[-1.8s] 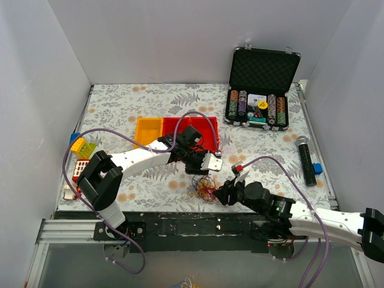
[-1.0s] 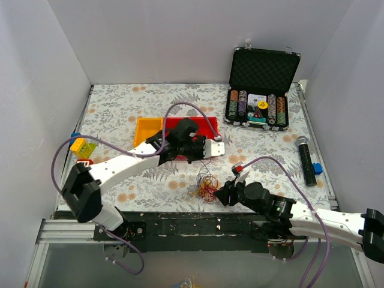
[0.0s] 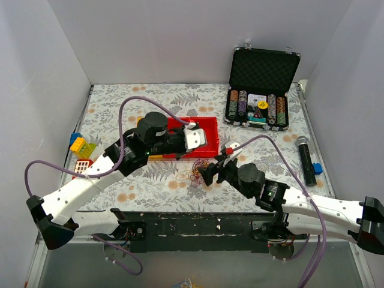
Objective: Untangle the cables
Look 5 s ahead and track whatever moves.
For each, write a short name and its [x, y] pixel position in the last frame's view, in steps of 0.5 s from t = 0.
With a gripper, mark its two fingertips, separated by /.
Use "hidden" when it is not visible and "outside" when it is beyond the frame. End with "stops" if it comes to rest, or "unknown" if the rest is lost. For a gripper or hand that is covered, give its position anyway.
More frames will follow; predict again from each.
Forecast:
purple cable: [199, 164] [201, 163] [203, 127] [204, 86] [195, 97] [186, 108] [178, 118] [176, 122] [171, 122] [168, 115] [167, 109]
purple cable: [197, 176] [202, 186] [209, 195] stops
red cable: [199, 172] [202, 183] [204, 187] stops
red cable: [199, 173] [203, 185] [208, 194] stops
yellow cable: [192, 173] [196, 187] [201, 203] [202, 204] [202, 202] [203, 201] stops
robot's left gripper: [204, 144]/[204, 146] [204, 134]/[204, 136] [203, 95]/[204, 97] [190, 61]/[192, 63] [189, 88]/[191, 89] [175, 91]/[177, 92] [173, 94]/[174, 95] [169, 103]/[170, 104] [163, 104]/[164, 104] [155, 101]/[156, 101] [152, 82]/[154, 82]
robot's right gripper: [198, 167]/[213, 156] [186, 164]/[198, 155] [196, 187]/[206, 180] [198, 189]/[209, 183] [200, 184]/[210, 178] [204, 186]/[215, 180] [207, 188]/[218, 182] [210, 189]/[220, 183] [210, 189]/[221, 184] [211, 190]/[221, 185] [208, 193]/[218, 186]

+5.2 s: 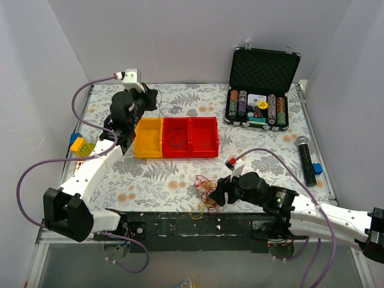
purple cable: [167, 108] [171, 111] [172, 111] [172, 120] [174, 132] [175, 136] [175, 136] [175, 136] [175, 136] hidden [175, 136]
robot's left gripper: [155, 90]/[157, 90] [162, 95]/[163, 95] [164, 86]/[165, 87] [164, 105]/[165, 105] [163, 120]/[164, 121] [175, 126]/[176, 127] [180, 125]/[181, 126] [176, 133]/[182, 137] [170, 118]/[185, 127] [195, 154]/[203, 166] [218, 178]/[218, 192]
robot's right gripper: [209, 195]/[219, 188] [213, 193]/[224, 188] [215, 194]/[225, 190] [216, 193]/[225, 190] [217, 195]/[225, 191] [217, 195]/[225, 192] [218, 196]/[225, 193] [216, 194]/[224, 192] [217, 189]/[225, 187] [220, 188]/[228, 186] [226, 188]/[233, 187]

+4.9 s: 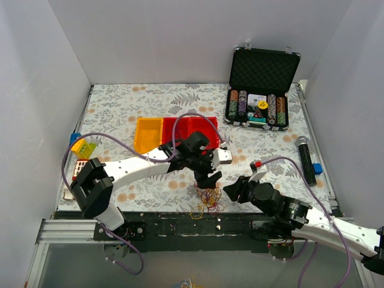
purple cable: [209, 197] [209, 197] [209, 193] [212, 179] [213, 168] [215, 156] [202, 79] [185, 96] [175, 111] [175, 121] [176, 131]
red cable: [206, 188] [206, 188] [206, 188] [205, 184] [203, 182] [201, 181] [202, 184] stops
robot's left gripper: [212, 173]/[215, 187] [219, 192]/[217, 199] [220, 190]/[219, 191] [217, 155]/[217, 156] [215, 148]/[216, 150] [216, 134]/[217, 136] [203, 72]/[205, 74] [183, 78]/[185, 79] [171, 94]/[172, 95] [171, 102]/[172, 103] [175, 117]/[176, 118]
robot's right gripper: [224, 188]/[231, 186] [229, 187]/[235, 186] [230, 188]/[236, 187] [223, 185]/[236, 181] [207, 175]/[221, 166] [204, 180]/[209, 177] [206, 191]/[212, 187] [207, 192]/[213, 188] [209, 191]/[215, 188] stops

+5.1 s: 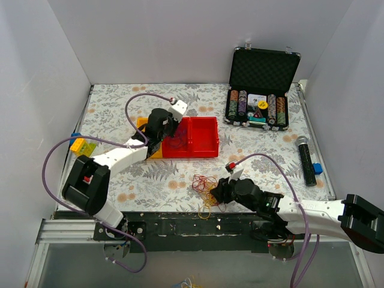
red cable: [203, 185] [203, 185] [203, 185] [203, 185] [203, 186] [205, 182] [203, 175] [211, 159] [219, 138] [211, 97] [198, 62]
robot's left gripper: [174, 121]/[175, 122] [173, 125]/[184, 133] [185, 119]/[199, 139] [197, 168]/[197, 182] [199, 176]/[198, 181] [203, 170]/[203, 171] [207, 159]/[207, 161] [214, 154]/[214, 155] [217, 106]/[218, 108] [207, 62]/[209, 63] [186, 3]/[189, 4]
robot's right gripper: [210, 191]/[217, 187] [210, 190]/[217, 187] [212, 186]/[219, 183] [214, 187]/[221, 183] [215, 186]/[221, 182] [214, 186]/[223, 182] [205, 175]/[219, 166] [194, 174]/[206, 165] [199, 190]/[209, 184] [208, 195]/[219, 188] [209, 194]/[220, 189]

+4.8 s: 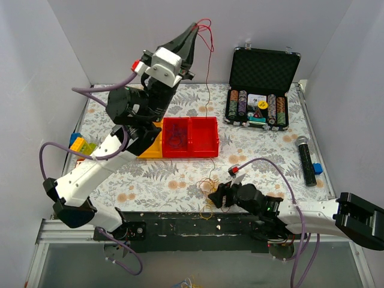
red cable: [207, 66] [180, 54] [211, 88] [213, 97] [206, 101] [204, 111] [204, 122] [204, 133] [204, 137] stops
robot's left gripper: [197, 23]/[199, 24] outside [198, 25]/[200, 26] [210, 71]/[212, 72] [199, 67]/[201, 68] [204, 78]/[205, 79] [204, 97]/[205, 98] [201, 116]/[202, 117] [199, 120]/[207, 132] [200, 107]/[213, 128] [202, 167]/[202, 188]
robot's right gripper: [208, 195]/[220, 189] [209, 195]/[220, 189] [210, 194]/[222, 189] [214, 191]/[226, 186] [216, 190]/[227, 185] [216, 190]/[228, 185] [217, 190]/[228, 185] [217, 190]/[228, 186] [218, 190]/[229, 186] [220, 188]/[231, 184] [222, 188]/[233, 185]

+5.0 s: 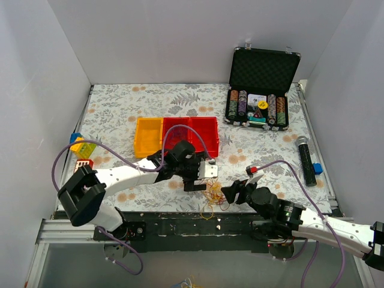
red cable: [212, 194] [212, 194] [212, 194] [211, 190] [210, 186] [209, 187] [207, 188] [208, 187] [213, 186] stops
yellow cable: [211, 194] [211, 194] [211, 194] [211, 193] [210, 191] [207, 192] [203, 193] [206, 191] [213, 190] stops
robot's left gripper: [203, 167]/[202, 188] [215, 168]/[211, 179] [212, 176]/[212, 178] [214, 168]/[214, 169] [213, 171]/[213, 172] [214, 173]/[214, 175] [225, 169]/[225, 171] [237, 153]/[236, 155] [222, 169]/[222, 171] [220, 166]/[220, 168] [219, 164]/[219, 165]
robot's right gripper: [222, 188]/[233, 185] [221, 189]/[232, 185] [221, 188]/[231, 185] [222, 184]/[234, 179] [212, 175]/[226, 166] [210, 175]/[222, 166] [205, 176]/[215, 169] [212, 186]/[220, 182] [222, 176]/[236, 171] [225, 174]/[238, 168] [218, 175]/[229, 167]

